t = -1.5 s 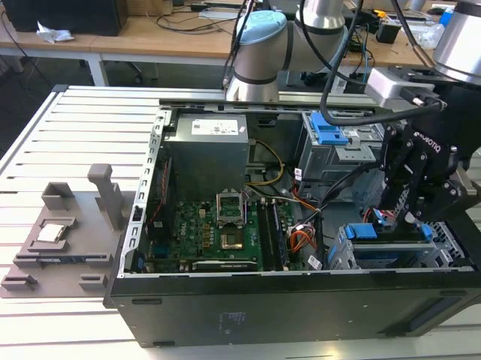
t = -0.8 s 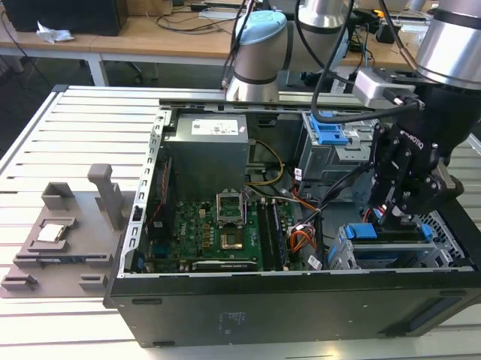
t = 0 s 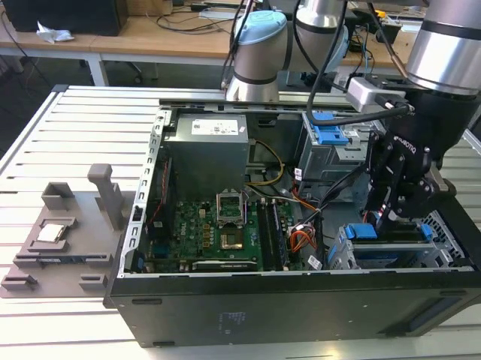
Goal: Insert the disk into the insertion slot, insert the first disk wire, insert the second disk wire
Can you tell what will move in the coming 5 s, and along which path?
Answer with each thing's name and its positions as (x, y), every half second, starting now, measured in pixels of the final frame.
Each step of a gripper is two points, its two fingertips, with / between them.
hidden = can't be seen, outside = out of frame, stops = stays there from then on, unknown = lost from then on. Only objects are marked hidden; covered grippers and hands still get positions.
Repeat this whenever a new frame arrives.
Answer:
gripper: (374, 205)/(387, 223) (375, 211)/(389, 229) (376, 210)/(390, 228) (378, 209)/(392, 227) (377, 211)/(391, 229) (377, 211)/(391, 229) (380, 217)/(386, 224) (383, 220)/(383, 221) (383, 220)/(383, 221) (383, 220)/(384, 220) (387, 214)/(387, 214)

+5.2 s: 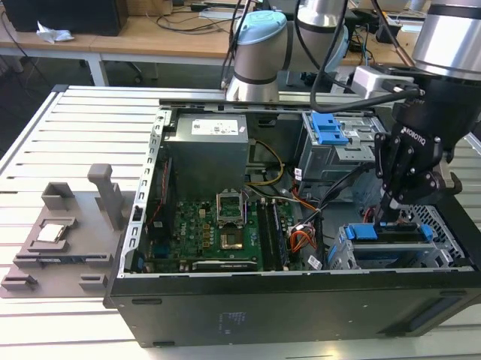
black disk power connector with colored wires: (382, 217) (386, 217) (388, 218) (389, 218) (389, 218) stops
gripper: (388, 215)/(388, 215) (392, 215)/(393, 216) (398, 216)/(399, 216) (401, 216)/(401, 216) (401, 217)/(402, 217) (399, 218)/(399, 218) (398, 218)/(399, 219) (402, 218)/(402, 219) (404, 215)/(404, 215) (402, 217)/(402, 217) (401, 218)/(401, 218)

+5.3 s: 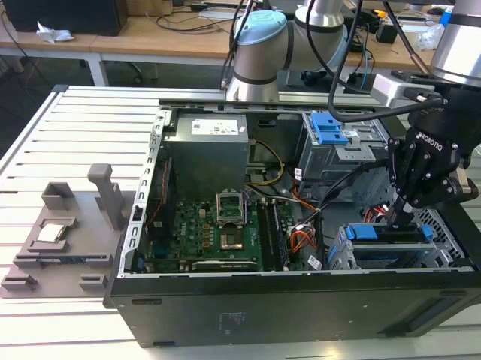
black disk power connector with colored wires: (392, 220) (390, 221) (388, 222) (387, 224) (388, 226) (388, 228) (387, 229) (386, 230) stops
gripper: (401, 218)/(401, 218) (398, 216)/(402, 220) (396, 219)/(399, 223) (396, 226)/(399, 230) (394, 228)/(397, 232) (394, 230)/(397, 235) (393, 229)/(398, 237) (390, 229)/(396, 239) (389, 233)/(395, 242) (389, 234)/(396, 243) (391, 236)/(394, 241)

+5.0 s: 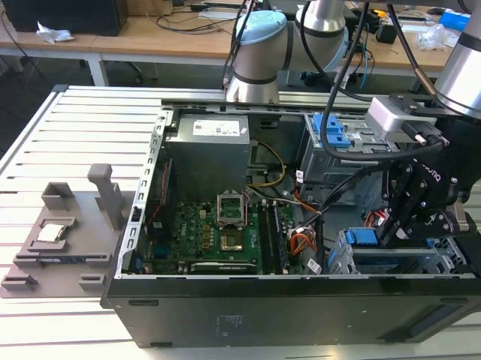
black disk power connector with colored wires: (385, 233) (385, 231) (386, 229) (386, 227) (389, 224) stops
gripper: (391, 236)/(394, 241) (391, 236)/(394, 240) (395, 232)/(398, 236) (393, 229)/(396, 233) (397, 223)/(400, 228) stops

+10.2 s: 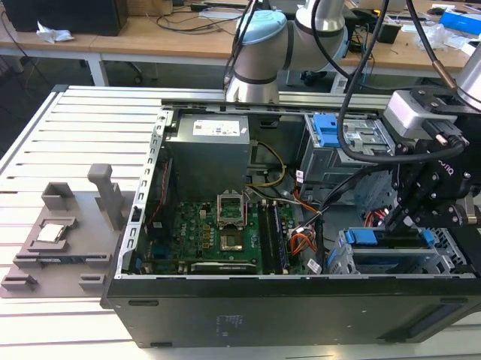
gripper: (397, 224)/(399, 227) (399, 222)/(401, 225) (403, 220)/(405, 223) (402, 221)/(404, 225) (401, 222)/(403, 225) (399, 223)/(401, 226) (401, 220)/(403, 223) (404, 220)/(406, 223) (404, 220)/(406, 223) (406, 218)/(408, 221) (404, 214)/(410, 224)

